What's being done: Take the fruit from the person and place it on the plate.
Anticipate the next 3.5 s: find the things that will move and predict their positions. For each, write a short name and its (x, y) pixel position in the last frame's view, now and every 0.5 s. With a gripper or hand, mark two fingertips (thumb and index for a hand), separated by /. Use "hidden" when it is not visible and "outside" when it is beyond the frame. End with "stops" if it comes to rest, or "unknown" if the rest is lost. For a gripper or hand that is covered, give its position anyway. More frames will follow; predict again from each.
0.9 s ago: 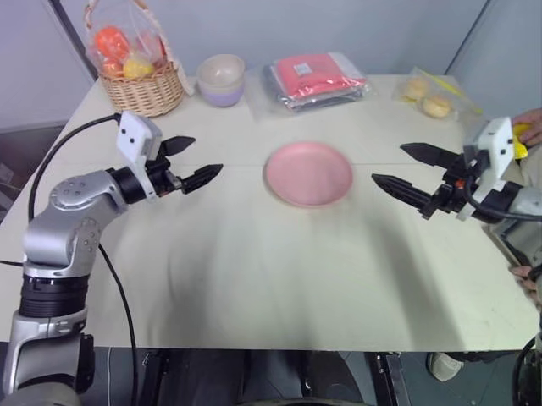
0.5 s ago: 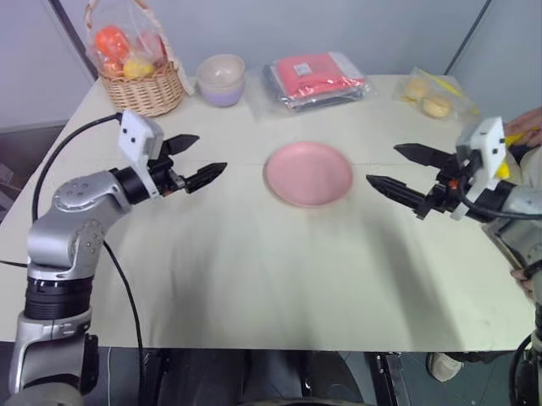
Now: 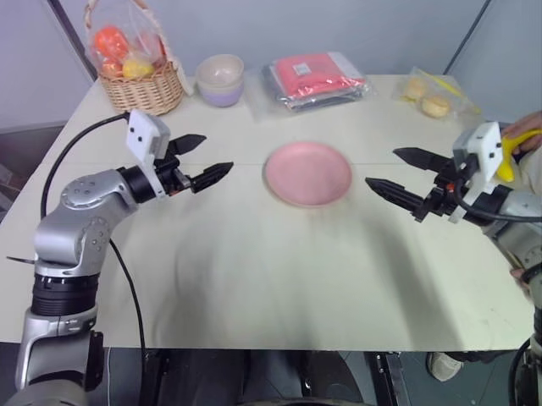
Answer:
yellow banana: (509, 149) (441, 107) (353, 75) (314, 63) (315, 57) (319, 52) (315, 114) (310, 162)
left gripper: (207, 137)/(234, 163) (213, 137)/(240, 164) (216, 137)/(243, 164) (218, 136)/(245, 163) (218, 136)/(245, 163) (216, 135)/(244, 162) (214, 133)/(242, 160) (212, 134)/(240, 159)
right gripper: (392, 151)/(365, 178) (395, 151)/(366, 178) (394, 143)/(365, 170) (362, 110)/(331, 128) (330, 91)/(299, 100) (321, 91)/(298, 97) (317, 144)/(299, 149) (314, 182)/(296, 187)
hand on the left: (519, 148)/(501, 135) (453, 104)/(434, 88) (363, 53)/(343, 49) (324, 26)/(303, 34) (325, 20)/(303, 30) (345, 22)/(332, 30) (441, 96)/(428, 105) (490, 140)/(475, 152)
hand on the right: (510, 271)/(523, 284) (510, 271)/(523, 284) (510, 271)/(523, 283) (512, 273)/(526, 285) (511, 273)/(526, 285) (509, 272)/(524, 284) (525, 281)/(534, 290) outside

